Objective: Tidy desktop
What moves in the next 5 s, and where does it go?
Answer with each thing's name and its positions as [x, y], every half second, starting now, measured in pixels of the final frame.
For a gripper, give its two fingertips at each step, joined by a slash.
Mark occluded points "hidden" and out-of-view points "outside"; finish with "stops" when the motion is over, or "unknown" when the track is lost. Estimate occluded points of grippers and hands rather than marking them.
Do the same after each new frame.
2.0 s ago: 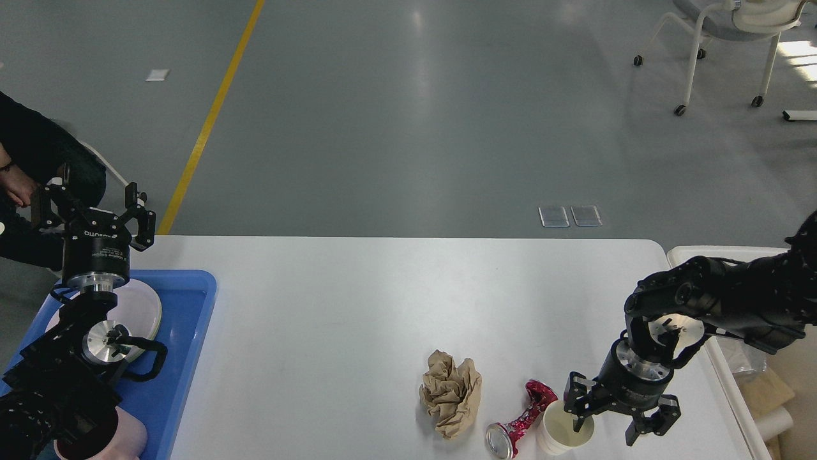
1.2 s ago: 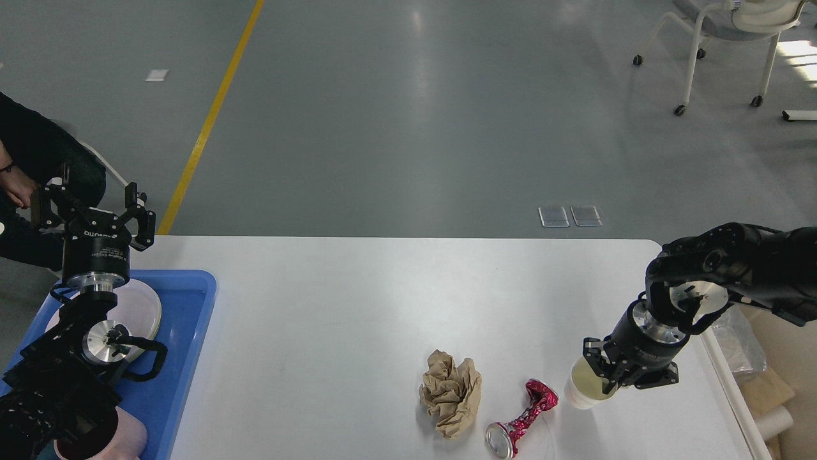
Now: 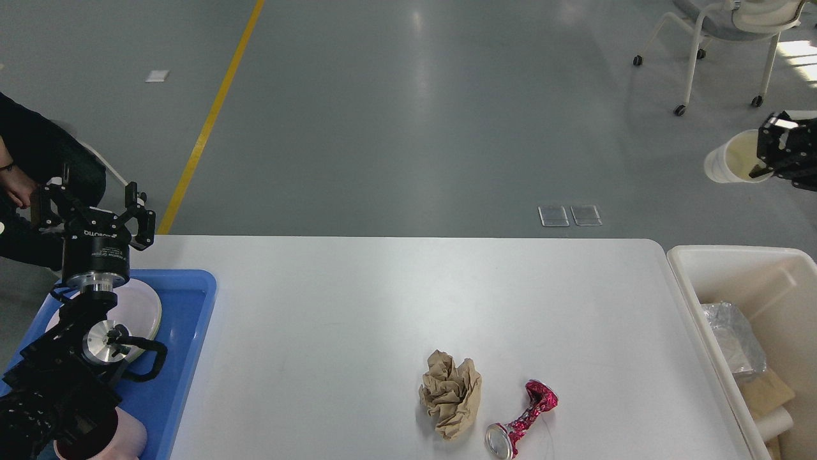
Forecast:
crushed red can: [522, 419] [522, 419] [522, 419] [522, 419] [522, 419] [522, 419] [522, 419] [522, 419] [524, 420] [534, 410] [567, 294]
robot's right gripper: [757, 168]/[757, 168] [812, 274]/outside [783, 264]/outside [646, 185]/[701, 214] [566, 219]/[630, 239] [536, 352]/[589, 381] [517, 387]/[564, 419] [525, 391]/[570, 423] [542, 409]/[542, 409] [545, 398]/[545, 398] [580, 267]/[580, 267]

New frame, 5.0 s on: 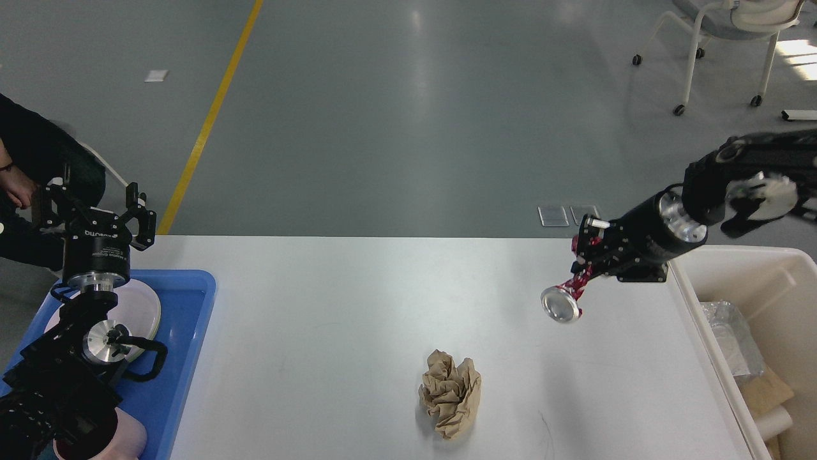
crushed red can: [571, 282] [642, 184] [746, 258] [779, 336] hidden hidden hidden hidden hidden hidden hidden
robot's right gripper: [585, 249]/[585, 249] [649, 160]/[649, 160] [813, 255]/outside outside [709, 180]/[760, 215] [572, 192]/[635, 216] [515, 288]/[573, 311] [465, 338]/[514, 365] [460, 358]/[508, 385] [454, 360]/[501, 387] [466, 381]/[479, 389]

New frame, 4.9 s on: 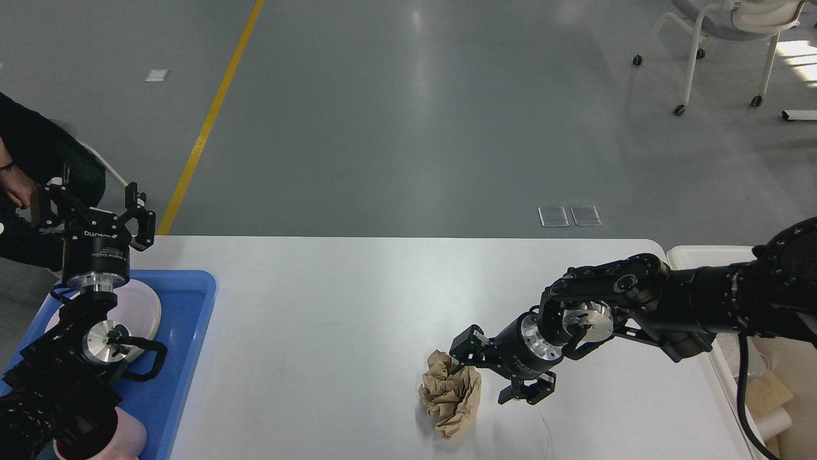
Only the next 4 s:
crumpled brown paper: [451, 394] [454, 392] [476, 325] [572, 209] [641, 180] [768, 288] hidden hidden hidden
robot's right gripper: [462, 376]/[486, 391] [472, 386]/[472, 386] [501, 307]/[501, 307] [594, 202]/[594, 202] [695, 179]/[695, 179] [788, 271]/outside [804, 291]/outside [730, 155]/[727, 208] [627, 126]/[619, 177]

